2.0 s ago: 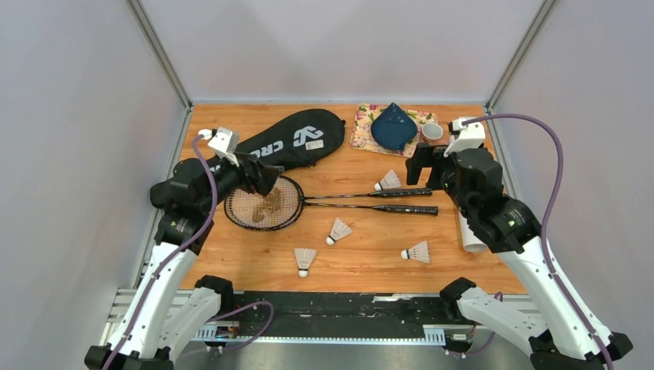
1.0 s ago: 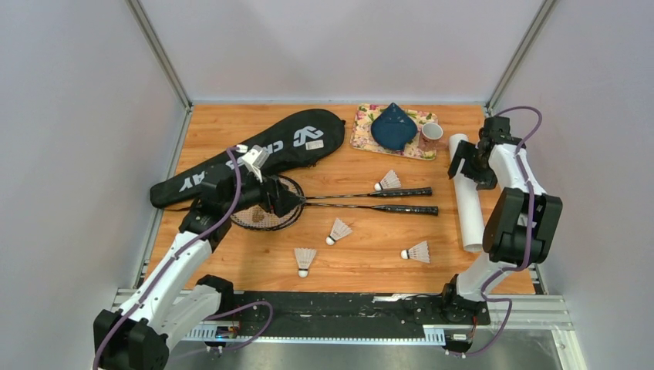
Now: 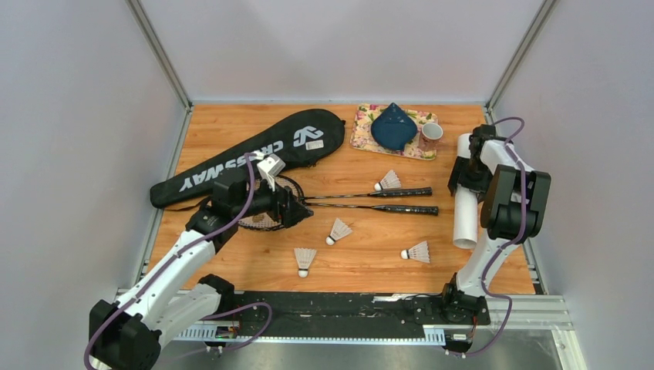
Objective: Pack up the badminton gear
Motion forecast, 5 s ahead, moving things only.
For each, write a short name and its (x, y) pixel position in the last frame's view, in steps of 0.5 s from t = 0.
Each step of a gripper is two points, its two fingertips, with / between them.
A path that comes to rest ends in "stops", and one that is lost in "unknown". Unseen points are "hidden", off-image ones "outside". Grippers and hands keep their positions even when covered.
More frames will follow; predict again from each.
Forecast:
white shuttlecock tube: (466, 190) (466, 186) (455, 175) (411, 161) (353, 175) (329, 181) (294, 173) (262, 215) stops
clear plastic tube lid: (467, 136) (474, 138) (459, 121) (397, 91) (319, 103) (297, 107) (292, 105) (300, 168) (308, 171) (317, 166) (326, 162)
robot's left gripper: (298, 199)/(313, 211) (298, 199)/(313, 212) (300, 198)/(314, 210) (326, 179)/(336, 177) (324, 160)/(331, 158) (322, 149)/(327, 148) (289, 138)/(307, 148) (272, 194)/(288, 211) (275, 195)/(289, 214) stops
robot's right gripper: (454, 195)/(476, 201) (453, 189)/(473, 199) (458, 170)/(475, 182) (379, 171)/(396, 167) (338, 189)/(352, 181) (322, 196)/(336, 187) (325, 195)/(348, 181) (317, 160)/(328, 151) (295, 182)/(304, 177) (298, 181)/(298, 181) (315, 172)/(315, 172)

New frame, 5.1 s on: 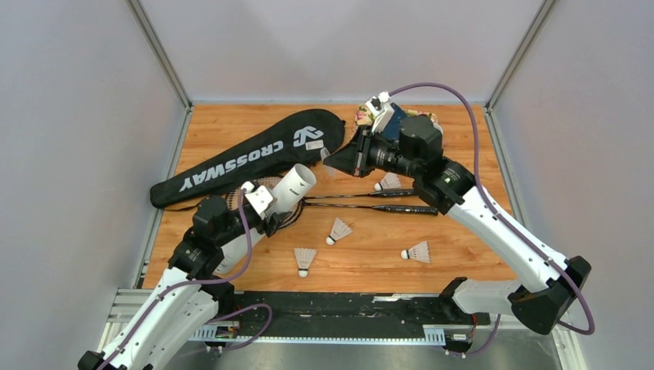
white shuttlecock tube: (263, 220) (267, 213) (271, 211) (272, 213) (273, 213) (275, 216) (275, 217) (274, 217) (271, 214) stops
clear plastic tube lid: (328, 160) (414, 201) (467, 226) (467, 226) (467, 226) (467, 226) (467, 226) hidden (467, 226) hidden hidden
white shuttlecock: (388, 182) (388, 182) (388, 182) (388, 182) (374, 178) (341, 167) (323, 170) hidden (301, 170) (292, 164) (295, 166)
robot's right gripper: (324, 161)/(324, 161) (456, 199)/(456, 199) (440, 197)/(464, 212) (383, 168)/(397, 171) (380, 170)/(380, 170) (337, 144)/(337, 144) (317, 173)/(317, 173) (299, 177)/(311, 174) (344, 162)/(360, 157) (340, 218)/(353, 213) (335, 223)/(335, 223)

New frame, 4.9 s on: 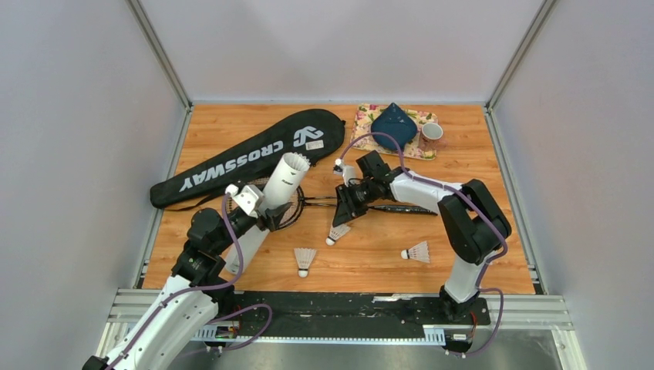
white shuttlecock tube: (266, 213) (270, 216) (272, 218) (273, 219) (267, 217) (256, 212) (247, 209) (252, 210) (273, 218) stops
white shuttlecock: (338, 232) (341, 162) (324, 169) hidden hidden (274, 155) (257, 150) (269, 154) (308, 175) hidden hidden
white shuttlecock: (305, 262) (305, 262) (305, 262) (305, 262) (305, 262) (305, 262) (305, 262) (312, 246) (347, 142) (325, 161) (312, 175)
robot's left gripper: (274, 185)/(291, 201) (281, 188)/(296, 205) (287, 192)/(300, 212) (288, 194)/(301, 213) (286, 194)/(299, 213) (259, 181)/(279, 193) (243, 177)/(266, 186) (252, 178)/(273, 189) (288, 191)/(301, 211) (293, 197)/(304, 218) (291, 196)/(302, 217)
robot's right gripper: (334, 224)/(336, 223) (343, 161)/(343, 161) (324, 162)/(324, 162) (296, 182)/(302, 179) (308, 176)/(317, 172) (313, 210)/(325, 201) (298, 249)/(304, 241) (308, 251)/(308, 251) (347, 139)/(347, 139) (317, 169)/(317, 169) (300, 179)/(311, 173)

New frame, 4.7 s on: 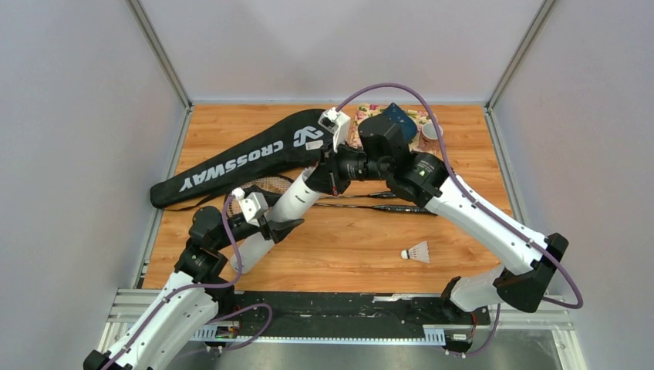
white shuttlecock: (416, 252) (416, 252) (414, 252) (407, 246) (377, 200) (334, 164) hidden hidden hidden hidden hidden
robot's right gripper: (304, 185)/(304, 185) (328, 172)/(341, 165) (420, 227)/(438, 240) (411, 243)/(414, 246) (367, 184)/(367, 184) (326, 152)/(326, 152) (295, 179)/(306, 175) (285, 184)/(296, 183) (283, 195)/(301, 185) (382, 130)/(405, 134) (469, 215)/(479, 230)

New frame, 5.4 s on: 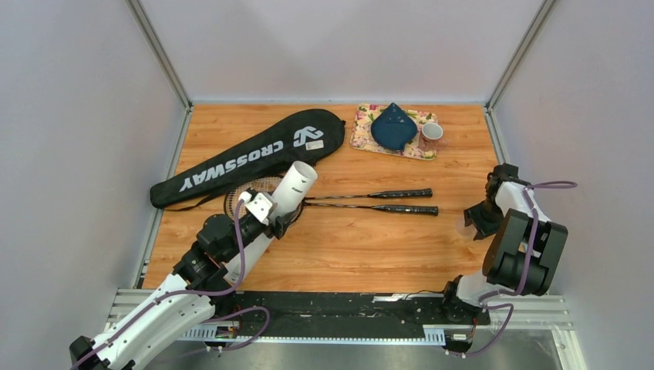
white shuttlecock tube: (269, 223) (269, 223) (276, 226) (286, 232) stops
clear plastic tube lid: (467, 226) (466, 223) (439, 198) (377, 173) (346, 197) (342, 208) (338, 210) (337, 211) (337, 210) hidden hidden
robot's left gripper: (281, 193)/(298, 209) (281, 193)/(298, 210) (291, 198)/(305, 216) (309, 212)/(317, 235) (310, 215)/(317, 239) (311, 217)/(317, 241) (311, 218)/(317, 242) (311, 218)/(317, 242) (311, 218)/(317, 242) (310, 216)/(316, 240) (305, 211)/(314, 233)
robot's right gripper: (468, 226)/(475, 238) (472, 231)/(473, 231) (457, 204)/(457, 204) (367, 167)/(367, 167) (352, 199)/(352, 199) (348, 204)/(348, 204) (343, 207)/(344, 207) (341, 209)/(342, 208) (339, 208)/(346, 204) (333, 208)/(345, 200) (331, 202)/(343, 196)

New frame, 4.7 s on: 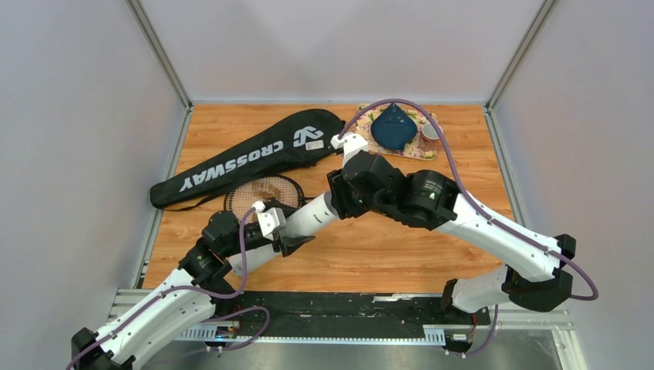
white shuttlecock tube: (285, 233) (288, 226) (294, 216) (297, 215) (299, 216) (300, 215) (399, 158) (481, 163) (472, 178) stops
clear plastic tube lid: hidden hidden (297, 132) (286, 135) (281, 134) (273, 135) (405, 86) (497, 101) hidden hidden hidden
robot's left gripper: (308, 213)/(316, 236) (305, 209)/(315, 230) (296, 175)/(312, 181) (298, 177)/(308, 177) (299, 175)/(304, 175) (296, 176)/(300, 175) (280, 179)/(297, 179) (268, 197)/(288, 205) (265, 205)/(284, 214) (260, 206)/(280, 216) (262, 211)/(283, 218)
robot's right gripper: (330, 205)/(342, 199) (335, 201)/(357, 191) (322, 235)/(337, 216) (295, 227)/(310, 209) (286, 220)/(307, 204) (287, 219)/(305, 208) (383, 158)/(404, 159) (474, 160)/(496, 163) (464, 173)/(484, 173) (458, 165)/(486, 167) (416, 138)/(446, 147)

